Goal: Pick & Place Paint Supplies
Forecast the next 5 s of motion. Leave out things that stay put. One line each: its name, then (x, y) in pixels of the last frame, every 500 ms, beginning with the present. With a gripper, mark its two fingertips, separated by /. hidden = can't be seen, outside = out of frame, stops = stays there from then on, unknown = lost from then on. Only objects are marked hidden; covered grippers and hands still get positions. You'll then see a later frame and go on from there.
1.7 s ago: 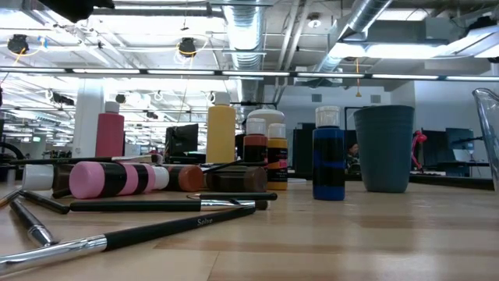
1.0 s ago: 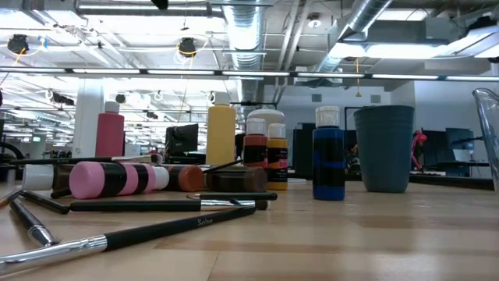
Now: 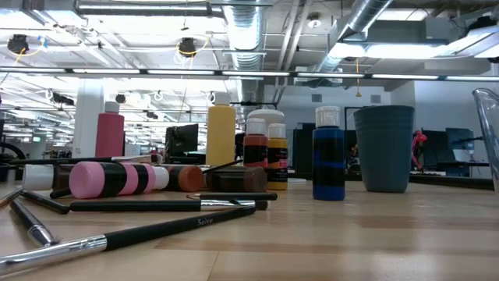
thin black paintbrush with orange bristles: hidden hidden (337, 44) (344, 51) (370, 43) (390, 44) (386, 63) (382, 72) (392, 86) (402, 104) (403, 127)
robot's right gripper: outside (344, 10)/(344, 10) (352, 29)/(352, 29) (337, 42)/(337, 42) (383, 32)/(383, 32) (406, 26)/(406, 26) (402, 34)/(402, 35) (394, 51)/(394, 51) (408, 68)/(408, 68) stops

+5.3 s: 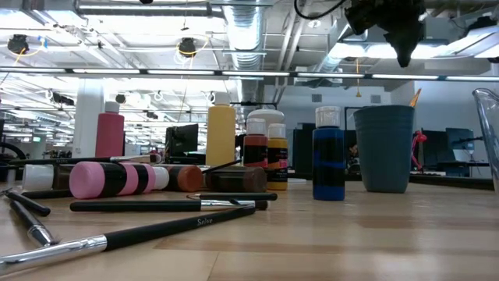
robot's right gripper: (397, 63)/(399, 67) outside outside (253, 81)/(251, 83) (259, 13)/(257, 26) outside/(276, 17) (248, 70)/(267, 100) (241, 109)/(251, 119) (224, 96)/(231, 107) (206, 108)/(213, 116) (116, 27)/(127, 45)

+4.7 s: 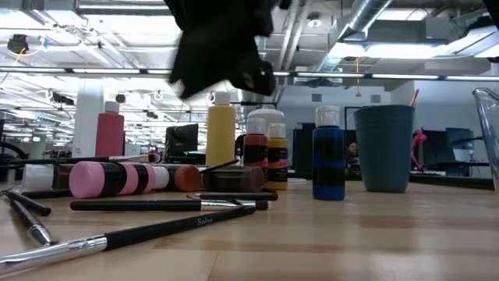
slim black brush with silver ferrule: (232, 197) (232, 197) (232, 197) (232, 197) (232, 197) (232, 197) (232, 197) (319, 199) (374, 202) (396, 201) (402, 200)
robot's right gripper: (166, 77)/(175, 89) (116, 30)/(127, 47) (107, 21)/(118, 39) outside/(95, 11) (149, 75)/(159, 87) (226, 145)/(234, 151) (216, 140)/(225, 147) (203, 184)/(223, 191) (186, 151)/(202, 161) (243, 160)/(247, 161) (262, 190)/(264, 188)

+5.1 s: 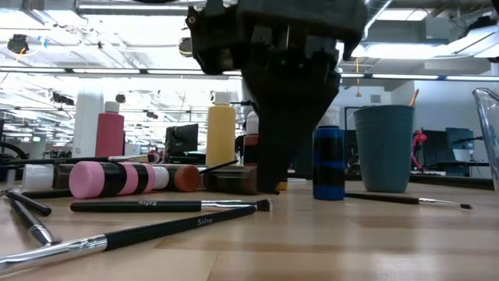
black Solve brush with round bristles: (171, 206) (171, 206) (171, 206) (171, 206) (177, 203) (210, 173) (218, 83) (215, 56) (213, 48) (210, 40) (208, 36)
robot's left gripper: outside outside outside outside outside outside outside outside (198, 38)/(188, 29) (192, 40)/(180, 29) (190, 43)/(183, 36)
robot's right gripper: (261, 192)/(263, 189) (259, 191)/(260, 187) (265, 216)/(265, 209) (267, 220)/(267, 213) (279, 223)/(279, 223) (301, 175)/(301, 175) (295, 82)/(295, 82) (279, 38)/(279, 38) stops

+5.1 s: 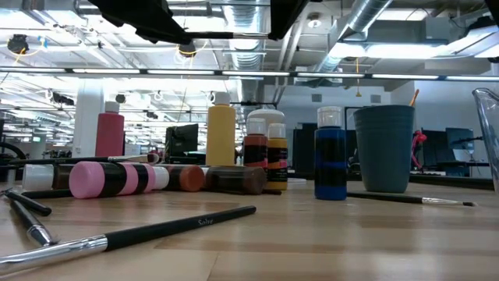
robot's left gripper: (190, 43)/(183, 36) (185, 48)/(183, 46) (187, 52)/(186, 52) outside outside outside outside outside outside outside outside
robot's right gripper: (276, 40)/(276, 40) (276, 40)/(276, 40) (275, 13)/(275, 13) outside outside outside outside outside outside outside outside

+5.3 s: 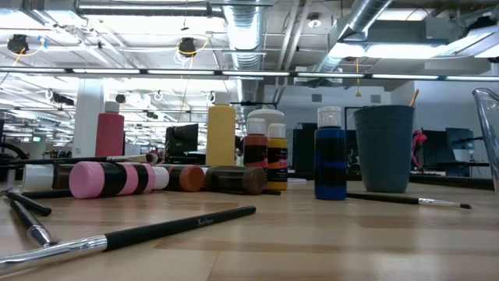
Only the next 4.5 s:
black Solve brush with round bristles: hidden hidden hidden (299, 7) (346, 38) (363, 71) (370, 97) hidden hidden hidden
robot's right gripper: outside outside outside outside (346, 13)/(346, 13) (356, 50)/(356, 50) (360, 72)/(360, 72) (360, 76)/(362, 77) (359, 75)/(363, 77) (352, 49)/(356, 51)

